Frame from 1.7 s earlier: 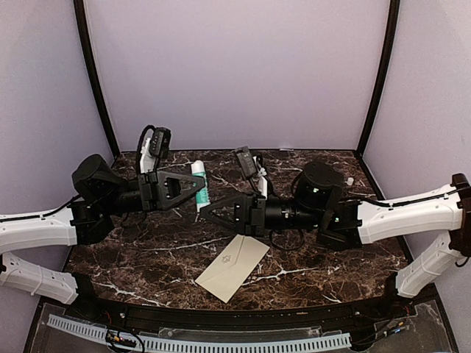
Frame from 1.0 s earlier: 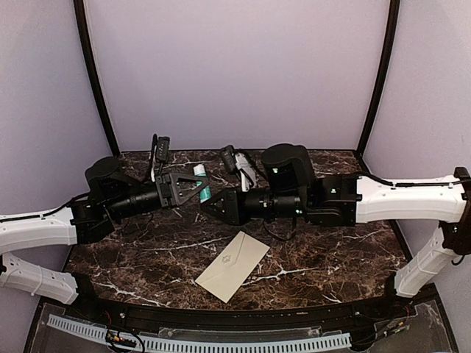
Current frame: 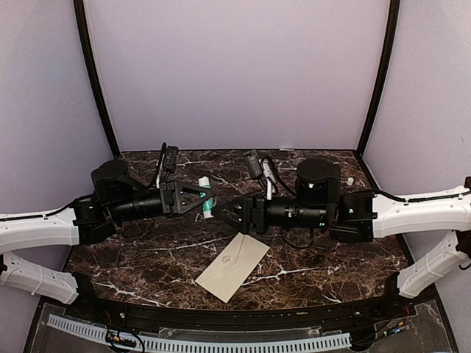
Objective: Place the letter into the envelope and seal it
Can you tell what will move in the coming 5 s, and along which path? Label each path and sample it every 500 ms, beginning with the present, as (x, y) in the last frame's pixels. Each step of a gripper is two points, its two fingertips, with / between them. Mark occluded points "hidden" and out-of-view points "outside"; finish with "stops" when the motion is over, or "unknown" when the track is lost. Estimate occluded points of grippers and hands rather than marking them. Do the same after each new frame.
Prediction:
green and white glue stick: (206, 197) (204, 197) (212, 205) (215, 204) (215, 202) (211, 198) (213, 205) (213, 202) (212, 200) stops
robot's left gripper: (210, 195)/(211, 193) (206, 192)/(205, 192) (220, 200)/(218, 201) (221, 199)/(219, 200) (222, 199)/(220, 200) (216, 193)/(218, 194) (214, 201)/(218, 200) (213, 194)/(214, 194) (218, 195)/(216, 196) stops
robot's right gripper: (212, 211)/(225, 206) (232, 223)/(236, 218) (218, 231)/(219, 226) (217, 230)/(217, 227) (216, 226)/(217, 224) (212, 215)/(217, 214) (212, 221)/(218, 219) (229, 232)/(238, 222) (214, 232)/(217, 223) (208, 226)/(209, 220) (209, 222)/(210, 218)

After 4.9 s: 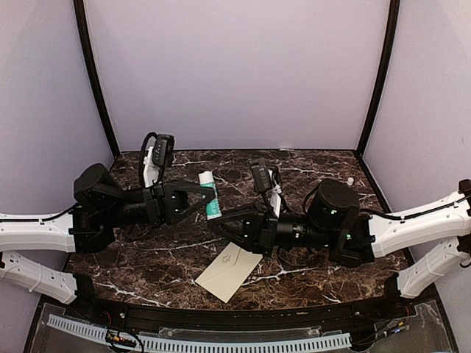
green and white glue stick: (210, 197) (209, 198) (209, 200) (209, 201) (209, 202) (209, 203) (209, 201) (205, 200) (206, 208) (209, 220) (219, 236)
robot's left gripper: (217, 192)/(214, 194) (212, 190)/(213, 190) (212, 194)/(214, 194) (215, 195)/(215, 195) (215, 196)/(212, 198) (215, 197)/(213, 198) (215, 196)/(214, 197) (208, 197)/(211, 196) (212, 207)/(215, 207) (210, 210)/(210, 211) (229, 233)/(228, 236)
robot's right gripper: (209, 222)/(210, 218) (207, 215)/(212, 212) (206, 218)/(215, 214) (223, 222)/(230, 211) (217, 225)/(218, 218) (210, 223)/(210, 218) (210, 219)/(212, 216) (202, 217)/(208, 214) (205, 226)/(217, 221) (233, 206)/(248, 198) (222, 213)/(229, 204)

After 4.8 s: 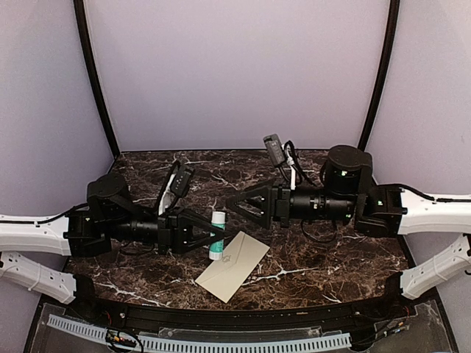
green and white glue stick: (217, 235) (221, 237) (224, 239) (225, 238) (227, 233) (217, 217) (193, 191) (180, 184) stops
robot's left gripper: (224, 229)/(223, 233) (232, 234)/(231, 238) (232, 234)/(231, 238) (232, 233)/(232, 240) (232, 236)/(232, 241) (226, 233)/(227, 236) (191, 186)/(193, 188) (180, 187)/(183, 191) stops
robot's right gripper: (227, 203)/(237, 195) (220, 219)/(223, 212) (217, 222)/(221, 216) (218, 216)/(220, 213) (221, 210)/(223, 207) (230, 206)/(244, 199) (296, 168)/(321, 170) (335, 170)/(354, 172) (343, 173)/(358, 174) (348, 177)/(358, 179) (348, 180)/(354, 181)

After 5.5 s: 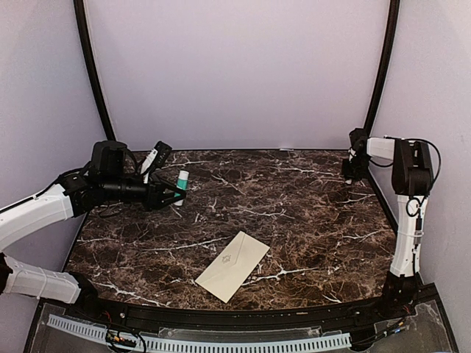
green and white glue stick: (181, 188) (200, 201) (224, 209) (230, 221) (232, 227) (232, 228) (233, 229) (233, 234) (233, 238) stops
small white cap: (349, 180) (323, 163) (290, 182) (262, 203) (248, 209) (245, 211) (243, 212) (243, 217) (244, 222) stops
robot's left gripper: (181, 191)/(185, 194) (193, 202)/(194, 206) (228, 207)/(228, 213) (232, 229)/(231, 235) (233, 231)/(232, 237) (233, 231)/(232, 237) (233, 233)/(232, 239) (233, 235)/(231, 241) (234, 240)/(233, 246) stops
robot's right gripper: (348, 178)/(353, 179) (329, 151)/(333, 153) (283, 179)/(286, 180) (252, 200)/(253, 201) (241, 204)/(243, 205) (240, 204)/(241, 204) (239, 208)/(240, 208) (239, 214)/(240, 214) (239, 219)/(241, 219) stops

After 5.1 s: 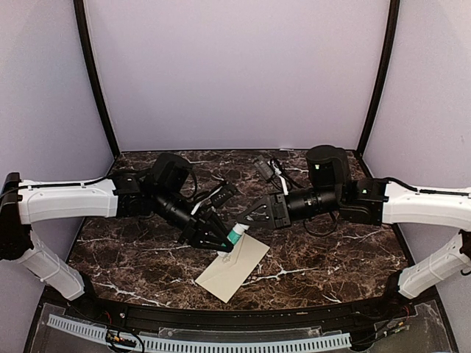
green and white glue stick: (231, 240) (231, 240) (229, 239) (227, 227) (227, 221) (228, 226) (229, 228) (229, 230) (229, 234) (229, 237) (230, 238)
small white cap: (243, 226) (241, 225) (238, 224) (232, 243) (242, 222) (246, 214) (244, 213) (241, 214) (239, 217) stops
robot's left gripper: (233, 242)/(231, 246) (233, 243)/(231, 247) (230, 242)/(229, 246) (229, 231)/(229, 234) (227, 225)/(227, 229) (231, 231)/(229, 237) (231, 233)/(229, 238) (231, 234)/(229, 239) (231, 236)/(230, 241) (231, 240)/(229, 245) (232, 240)/(229, 244)
robot's right gripper: (238, 221)/(240, 220) (236, 221)/(238, 220) (233, 219)/(236, 218) (222, 243)/(224, 241) (241, 209)/(244, 208) (241, 207)/(243, 206) (240, 204)/(242, 203) (236, 207)/(239, 206) (234, 210)/(236, 209) (232, 214)/(234, 213) (232, 213)/(235, 212)

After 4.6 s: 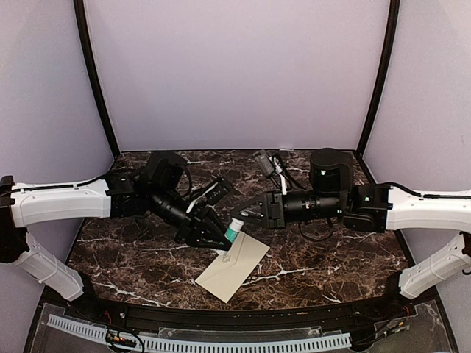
green and white glue stick: (230, 238) (230, 238) (229, 234) (226, 227) (219, 209) stops
small white cap: (238, 221) (238, 220) (246, 218) (258, 213) hidden hidden hidden hidden hidden hidden hidden
robot's left gripper: (231, 241)/(229, 246) (232, 240)/(229, 244) (232, 240)/(230, 244) (231, 234)/(229, 238) (219, 208)/(218, 212) (219, 208)/(218, 213) (219, 208)/(218, 213) (220, 210)/(219, 214) stops
robot's right gripper: (232, 214)/(234, 213) (232, 214)/(235, 212) (234, 213)/(237, 213) (247, 205)/(252, 205) (280, 231)/(286, 230) (281, 242)/(294, 240) (275, 242)/(294, 240) (275, 242)/(288, 241) (279, 243)/(291, 241) (281, 245)/(290, 244) (282, 245)/(288, 244)

